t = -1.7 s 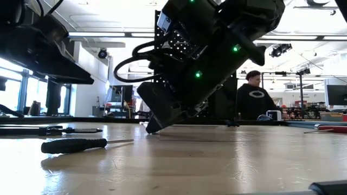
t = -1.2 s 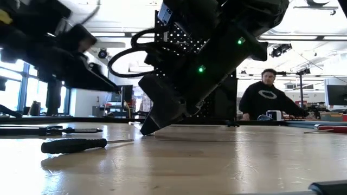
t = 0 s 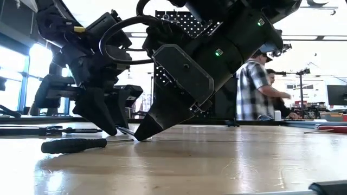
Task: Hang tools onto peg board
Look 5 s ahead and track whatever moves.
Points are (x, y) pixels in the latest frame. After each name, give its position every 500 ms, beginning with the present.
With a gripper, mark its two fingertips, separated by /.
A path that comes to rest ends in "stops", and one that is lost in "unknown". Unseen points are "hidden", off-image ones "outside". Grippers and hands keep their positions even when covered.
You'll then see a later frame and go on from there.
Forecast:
small silver wrench: (133, 134) (131, 133) (135, 113) (143, 82) (150, 58) (157, 34) (162, 24) (164, 11) (164, 12) (166, 14) (168, 17)
robot's left gripper: (120, 135)/(111, 136) (119, 134)/(110, 135) (122, 117)/(114, 118) (129, 86)/(123, 87) (138, 60)/(134, 61) (145, 41)/(142, 41) (150, 34)/(149, 34) (153, 21)/(154, 21) (153, 22)/(154, 22) (156, 27)/(157, 27) (156, 23)/(158, 24)
robot's right gripper: (149, 155)/(149, 154) (153, 135)/(154, 134) (186, 91)/(186, 90) (234, 91)/(234, 91) (250, 82)/(251, 81) (262, 74)/(267, 73) (265, 109)/(271, 111) (247, 79)/(253, 84) (230, 74)/(238, 79) (190, 70)/(197, 73) (208, 45)/(210, 53)

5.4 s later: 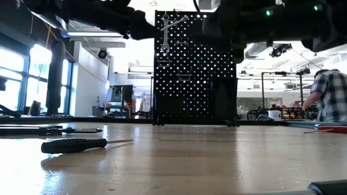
small silver wrench: (172, 24) (176, 16) (175, 11) (175, 9) (176, 9) (175, 8) stops
robot's left gripper: (161, 33)/(163, 34) (166, 29)/(169, 30) (167, 20)/(170, 20) (167, 19)/(170, 19) (167, 20)/(170, 21) (167, 17)/(170, 18) stops
robot's right gripper: (187, 29)/(191, 37) (185, 18)/(188, 26) (177, 4)/(180, 12) (169, 1)/(172, 8) (165, 9)/(168, 14) (219, 10)/(223, 11) (185, 27)/(188, 31) (174, 13)/(176, 18) (167, 10)/(169, 15) (169, 7)/(171, 12) (157, 7)/(159, 9)

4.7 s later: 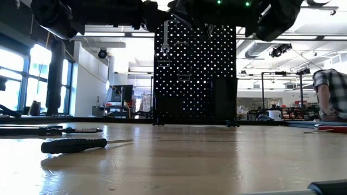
robot's left gripper: (167, 15)/(170, 16) (167, 17)/(170, 18) (172, 20)/(177, 19) (175, 19)/(174, 12) (172, 14)/(165, 5) (171, 11)/(165, 2) (173, 11)/(167, 2) (172, 16)/(167, 8) (178, 15)/(176, 9) (180, 14)/(180, 14) (180, 13)/(180, 13)
robot's right gripper: (169, 5)/(171, 10) (159, 10)/(159, 11) (160, 10)/(160, 10) (158, 8)/(158, 8) (156, 6)/(156, 6) (158, 3)/(158, 3) (159, 4)/(159, 4) (161, 8)/(161, 8) (162, 3)/(162, 3) (162, 6)/(162, 6) (174, 3)/(175, 5)

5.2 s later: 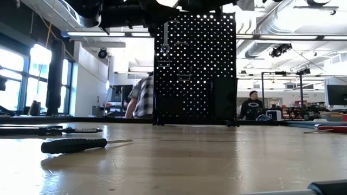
small silver wrench: (175, 6) (177, 10) (178, 13) (173, 16) (171, 19) (173, 19) (172, 21) (171, 25) (174, 27) (179, 28) (178, 29)
robot's left gripper: (179, 13)/(179, 13) (180, 17)/(180, 17) (181, 20)/(181, 20) (175, 24)/(175, 24) (174, 27)/(174, 27) (177, 26)/(177, 26) (176, 27)/(176, 27) (175, 30)/(175, 30) (177, 33)/(178, 31) (180, 41)/(182, 34) (176, 37)/(178, 31)
robot's right gripper: (179, 3)/(182, 7) outside/(183, 2) outside outside outside outside/(189, 1) outside/(189, 4) outside/(189, 4) outside/(189, 1) outside (193, 2)/(195, 7)

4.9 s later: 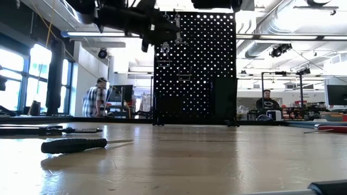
red-handled screwdriver: (331, 130) (331, 130) (331, 130) (331, 130) (331, 130) (331, 130) (331, 130) (332, 130) (331, 130) (300, 125) (241, 94)
robot's left gripper: (177, 38)/(179, 32) (155, 53)/(153, 48) (90, 107)/(77, 103) (76, 99)/(58, 96) (91, 87)/(75, 83) (101, 79)/(87, 76) (99, 80)/(84, 76) (106, 76)/(91, 72) (107, 74)/(92, 70) (111, 74)/(97, 71) (136, 67)/(130, 63)
robot's right gripper: (192, 1)/(194, 6) (213, 25)/(213, 30) (242, 81)/(238, 87) (286, 122)/(282, 123) (341, 105)/(336, 100) (330, 109)/(322, 106) (346, 122)/(339, 120) (335, 127)/(329, 125) outside (298, 131)/(298, 131) (237, 97)/(237, 97)

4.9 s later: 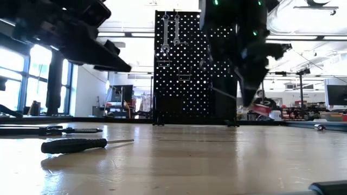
red-handled screwdriver: (247, 103) (217, 58) (194, 22) hidden hidden hidden hidden hidden hidden hidden hidden
robot's left gripper: (130, 69)/(122, 66) (152, 61)/(149, 57) (161, 33)/(157, 25) outside outside outside outside outside outside outside outside
robot's right gripper: (246, 104)/(246, 104) (210, 66)/(210, 66) (187, 9)/(187, 9) outside outside outside outside outside outside outside outside

